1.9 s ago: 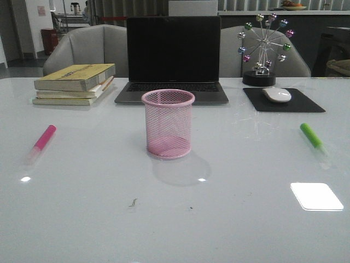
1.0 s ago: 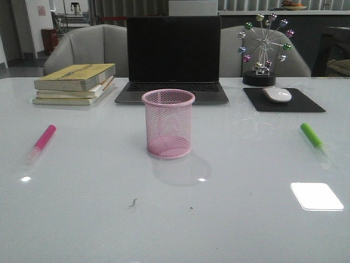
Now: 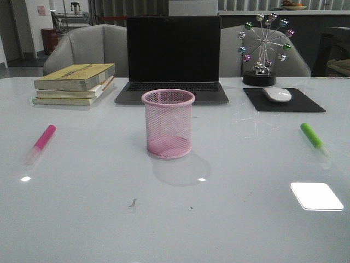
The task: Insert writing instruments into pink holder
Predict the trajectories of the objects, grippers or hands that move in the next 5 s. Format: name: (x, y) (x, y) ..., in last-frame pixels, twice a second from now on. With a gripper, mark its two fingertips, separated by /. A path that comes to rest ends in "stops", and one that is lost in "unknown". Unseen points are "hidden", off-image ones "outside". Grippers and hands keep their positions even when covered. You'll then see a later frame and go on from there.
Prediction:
green highlighter pen: (315, 141) (315, 141) (315, 141) (315, 141) (315, 141) (315, 141) (315, 141) (301, 109) (258, 55) (181, 36) (167, 50)
robot's right gripper: outside outside outside outside (316, 98)/(343, 99) (300, 132)/(325, 135) (301, 143)/(326, 145) (303, 140)/(317, 141) (256, 38)/(269, 38) (176, 34)/(191, 35) (153, 56)/(168, 55)

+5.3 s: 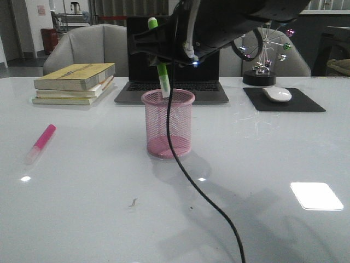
green highlighter pen: (160, 58) (164, 92) (166, 112) stops
robot's left gripper: outside outside outside outside outside outside outside/(8, 26) (15, 86)/(37, 85) (43, 125)/(63, 124) (47, 134)/(67, 133) (43, 133)/(63, 134)
robot's right gripper: (153, 59)/(168, 59) (151, 66)/(171, 65) (164, 36)/(183, 34) outside outside outside outside outside outside outside outside

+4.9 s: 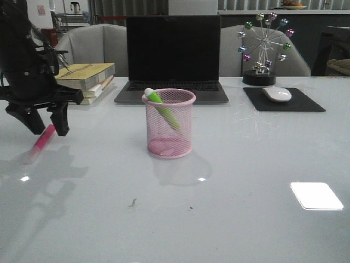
pink highlighter pen: (40, 144) (45, 144) (51, 143) (74, 96) (117, 14) (145, 16) (162, 44) (170, 77) (176, 110) stops
robot's left gripper: (43, 133)/(63, 133) (43, 143)/(63, 143) (48, 145)/(58, 145) (89, 93)/(98, 94) outside (150, 2)/outside (161, 38)/(172, 35) (163, 49)/(178, 45) (160, 34)/(183, 30) outside outside

